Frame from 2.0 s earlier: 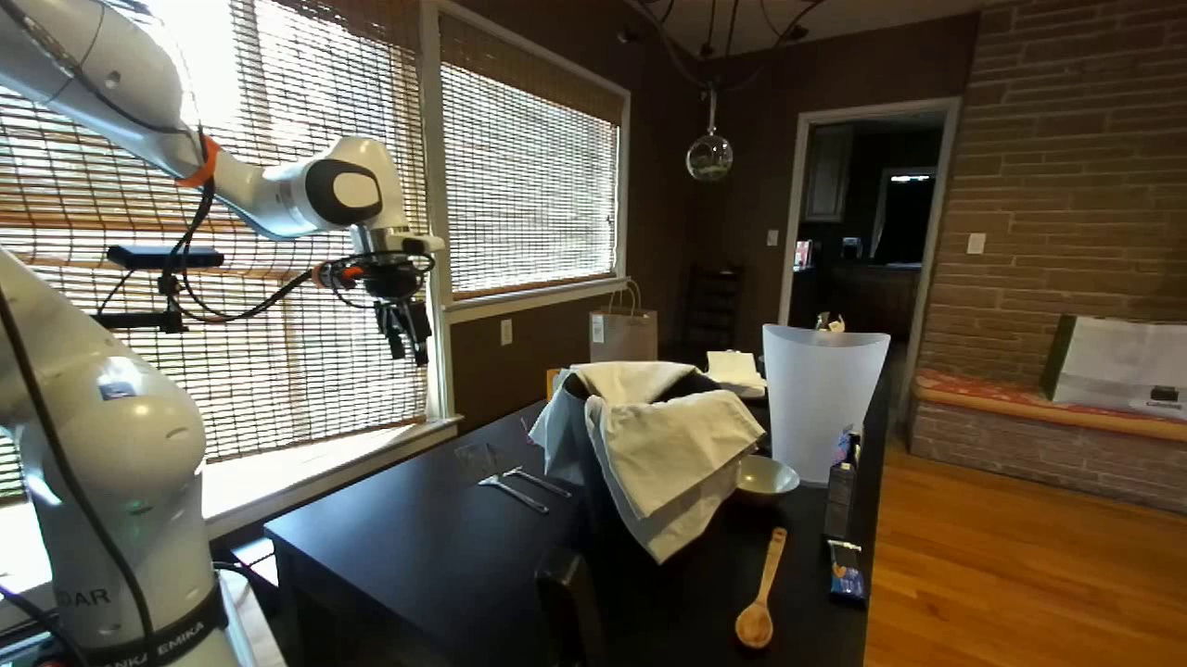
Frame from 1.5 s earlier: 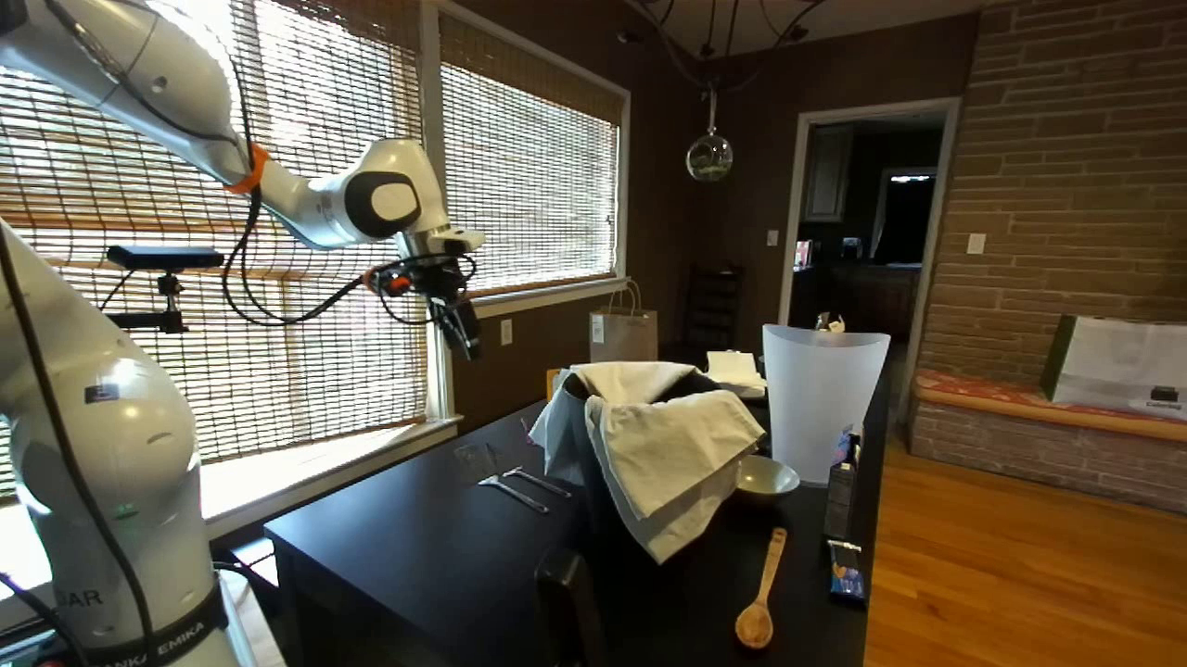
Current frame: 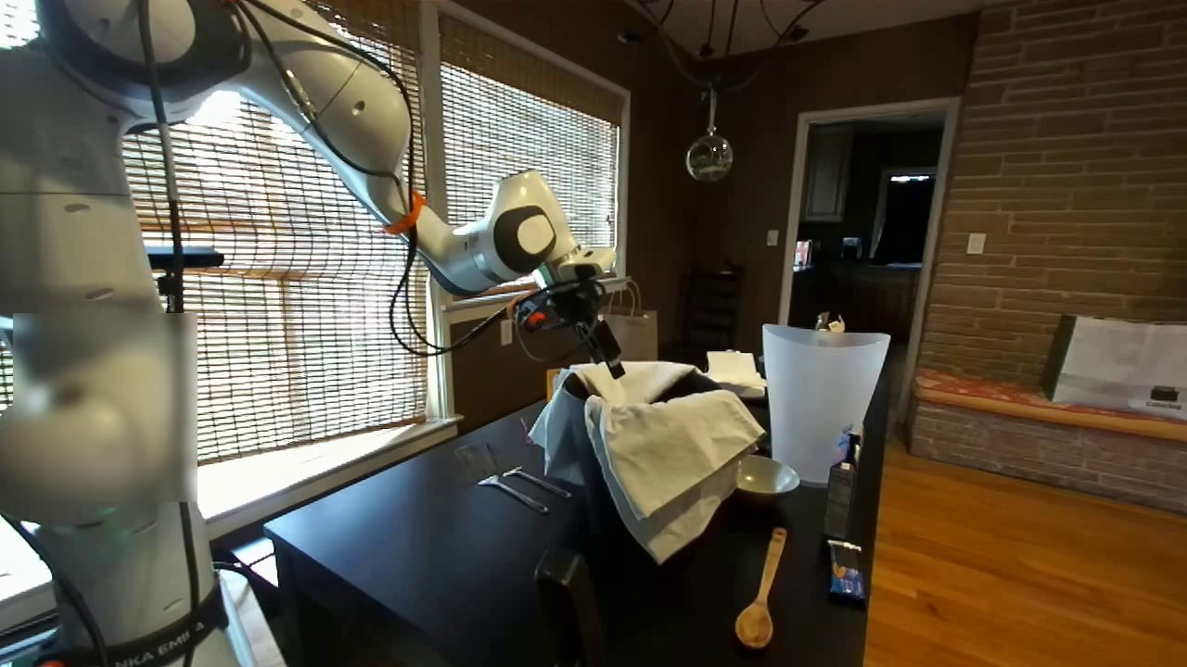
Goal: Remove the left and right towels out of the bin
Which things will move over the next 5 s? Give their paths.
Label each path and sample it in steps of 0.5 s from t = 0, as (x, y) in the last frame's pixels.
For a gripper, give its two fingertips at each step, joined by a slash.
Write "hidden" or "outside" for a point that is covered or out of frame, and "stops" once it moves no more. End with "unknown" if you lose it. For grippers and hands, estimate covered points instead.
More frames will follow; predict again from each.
gripper: (620, 375)/(603, 362) (623, 403)/(608, 380) (633, 407)/(617, 380) (638, 414)/(623, 384) (642, 413)/(629, 386) (640, 406)/(635, 396) (643, 391)/(643, 391) (646, 378)/(644, 375) (660, 404)/(645, 384) (664, 412)/(642, 381) (657, 406)/(647, 390)

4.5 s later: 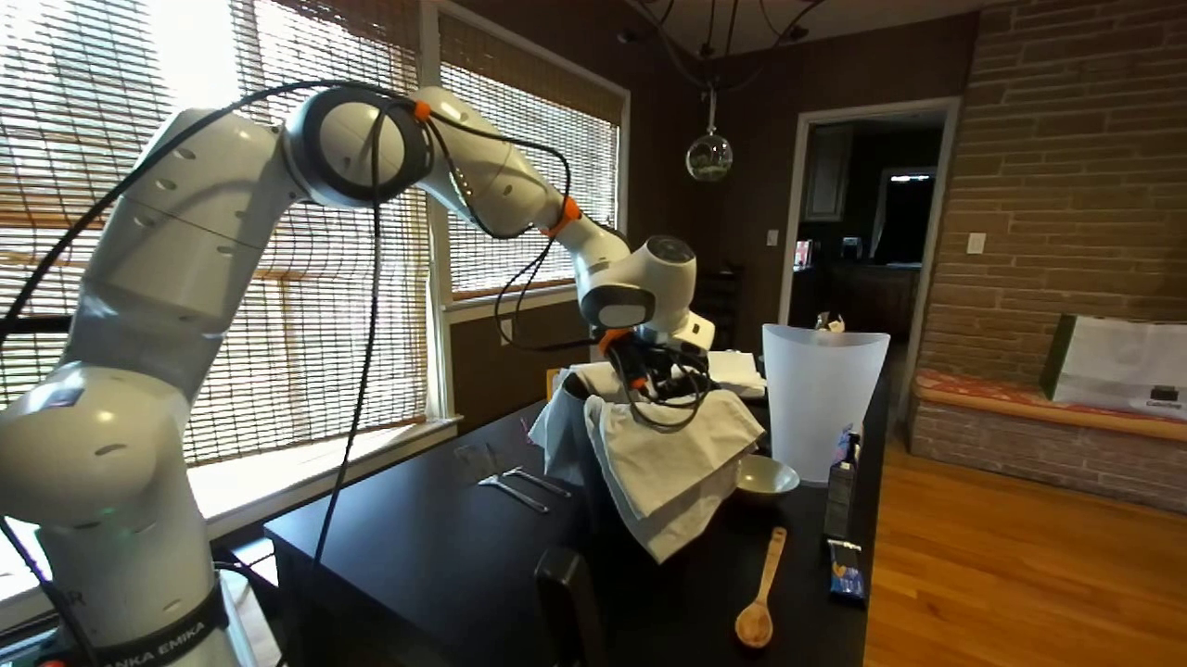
white towel: (597, 409) (597, 409) (597, 409) (597, 409) (597, 409) (598, 405) (603, 401) (608, 396) (601, 387) (562, 380) (519, 382)
gripper: (663, 412)/(642, 381) (657, 406)/(647, 391) (652, 398)/(652, 397) (652, 398)/(651, 397) (644, 390)/(644, 389) (636, 374)/(636, 373) (639, 333)/(639, 332) (633, 336)/(633, 335) (601, 313)/(601, 313) (560, 289)/(560, 288) (515, 287)/(515, 287)

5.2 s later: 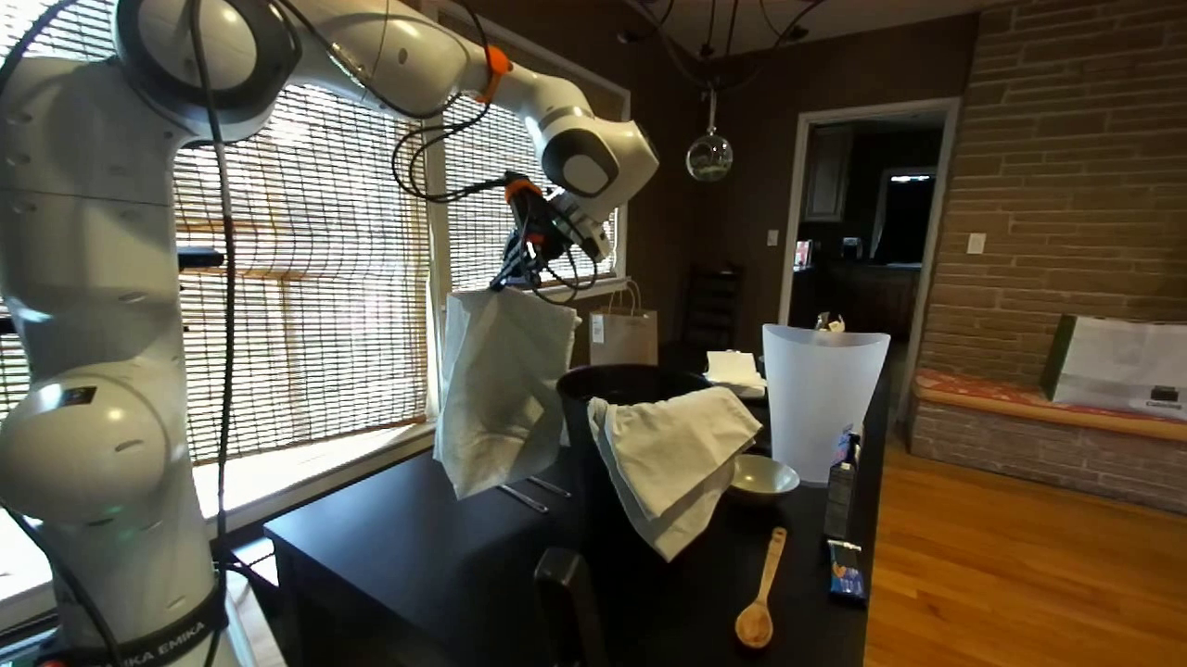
white towel: (501, 384) (448, 382) (423, 390) (400, 397) (384, 417) (392, 458) (405, 488) (419, 518) (440, 548) (454, 556) (454, 556)
gripper: (495, 291)/(495, 290) (448, 284)/(448, 283) (422, 289)/(422, 288) (397, 291)/(397, 290) (378, 305)/(378, 304) (397, 373)/(397, 372) (430, 410)/(430, 409) (465, 422)/(460, 412) (509, 409)/(488, 387) (563, 375)/(535, 356) (619, 360)/(592, 352)

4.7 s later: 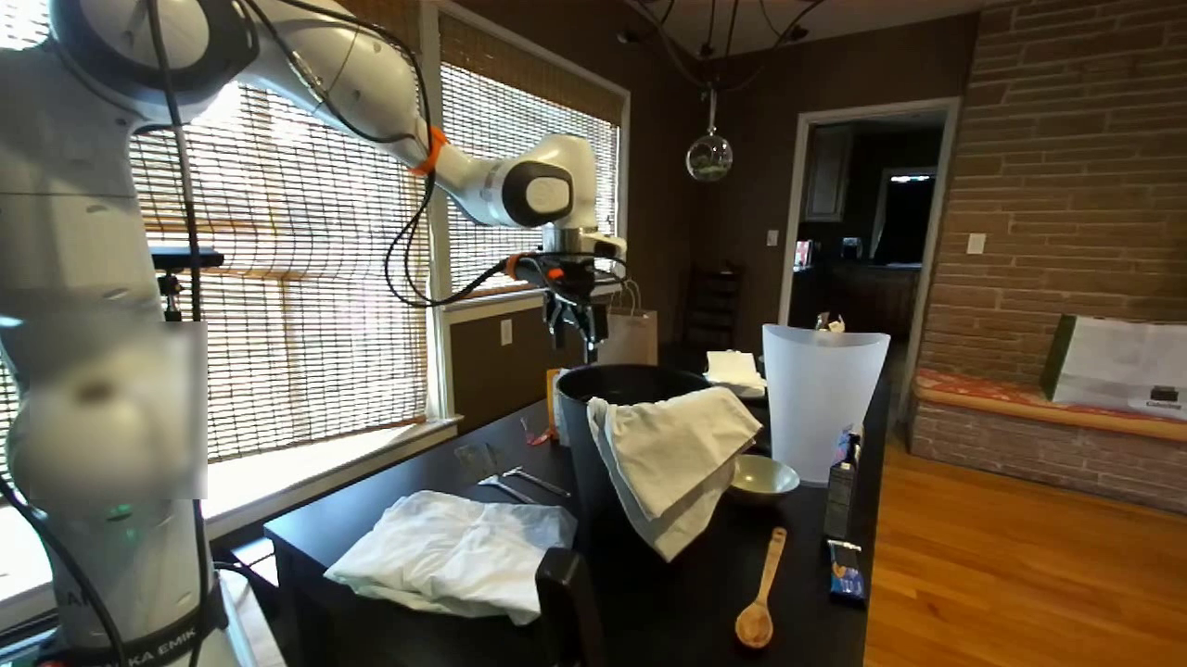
gripper: (592, 362)/(563, 349) (630, 363)/(602, 357) (631, 381)/(596, 371) (635, 386)/(592, 379) (635, 395)/(587, 390) (643, 399)/(591, 399) (632, 410)/(604, 411) (618, 412)/(617, 412) (616, 403)/(616, 403) (619, 391)/(618, 391) (625, 381)/(625, 381)

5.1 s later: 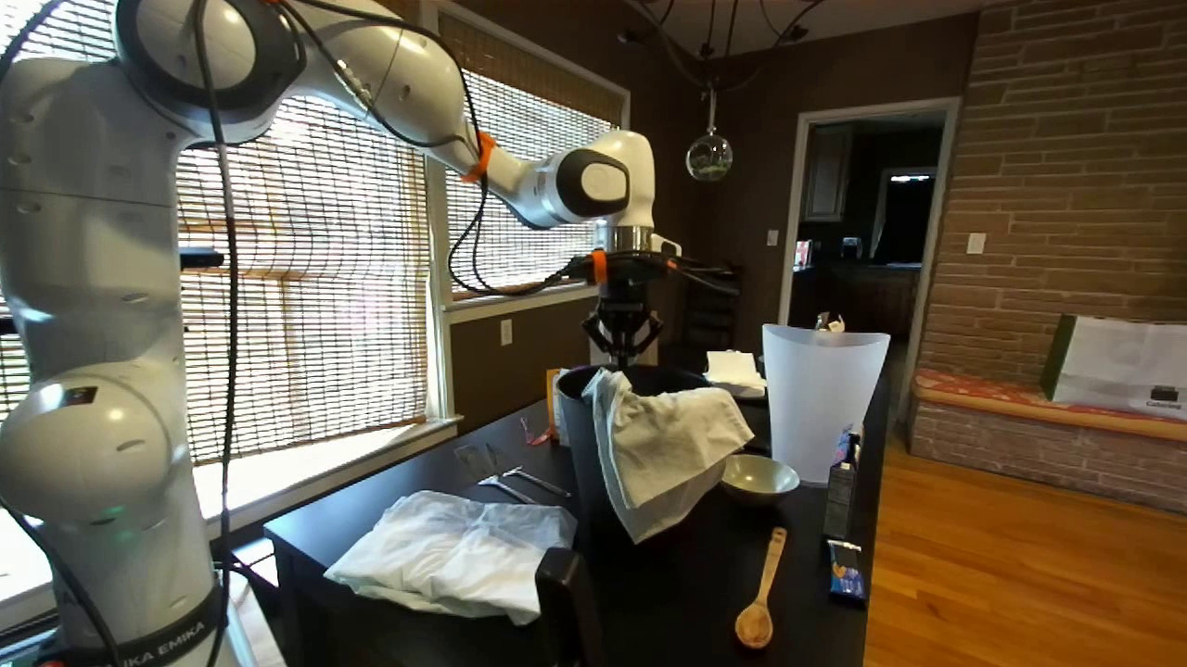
white towel: (662, 448) (662, 450) (670, 460) (671, 461) (671, 461) (671, 461) (669, 454) (665, 446) (667, 428) (688, 418) (720, 413)
gripper: (626, 380)/(626, 380) (623, 379)/(622, 379) (619, 392)/(607, 390) (628, 385)/(586, 378) (624, 391)/(570, 382) (616, 403)/(578, 398) (608, 403)/(600, 402) (615, 390)/(612, 389) (655, 343)/(651, 343) (705, 329)/(702, 329) (748, 306)/(745, 306)

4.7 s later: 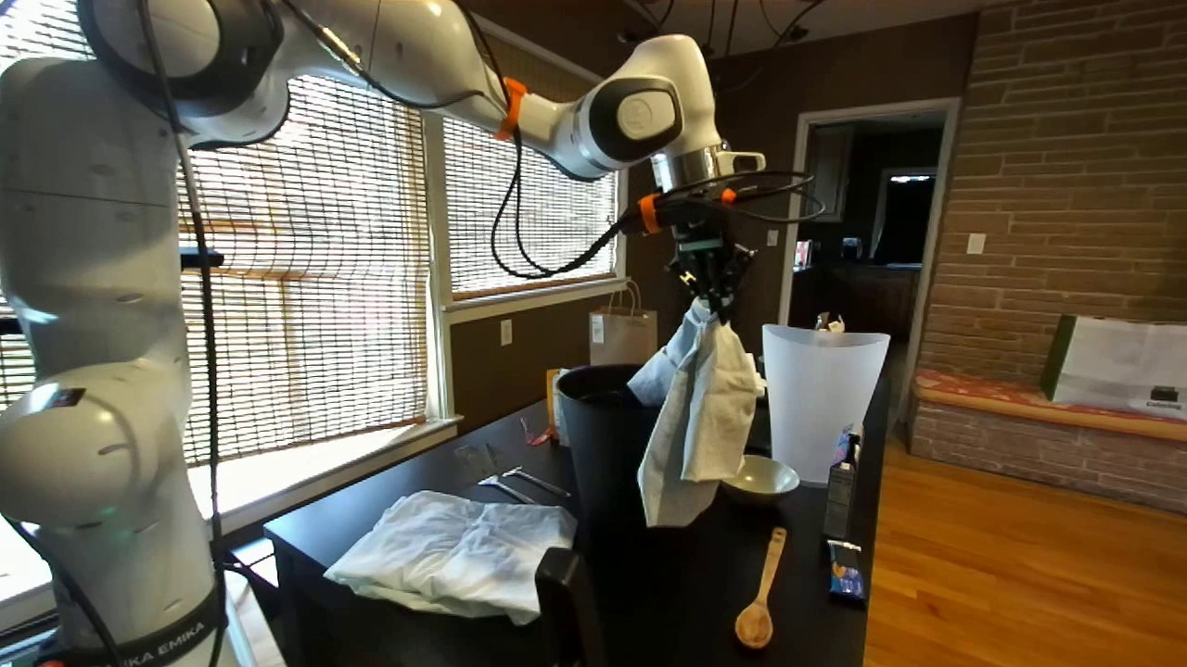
white towel: (697, 413) (740, 412) (766, 425) (758, 483) (746, 541) (699, 583) (664, 609) (651, 616) (644, 618) stops
gripper: (726, 321)/(722, 322) (765, 289)/(762, 289) (785, 302)/(782, 303) (794, 352)/(791, 352) (772, 403)/(769, 404) (702, 469)/(700, 469) (630, 508)/(628, 507) (590, 521)/(587, 519) (603, 509)/(582, 493) (626, 477)/(592, 454) (646, 423)/(608, 407)

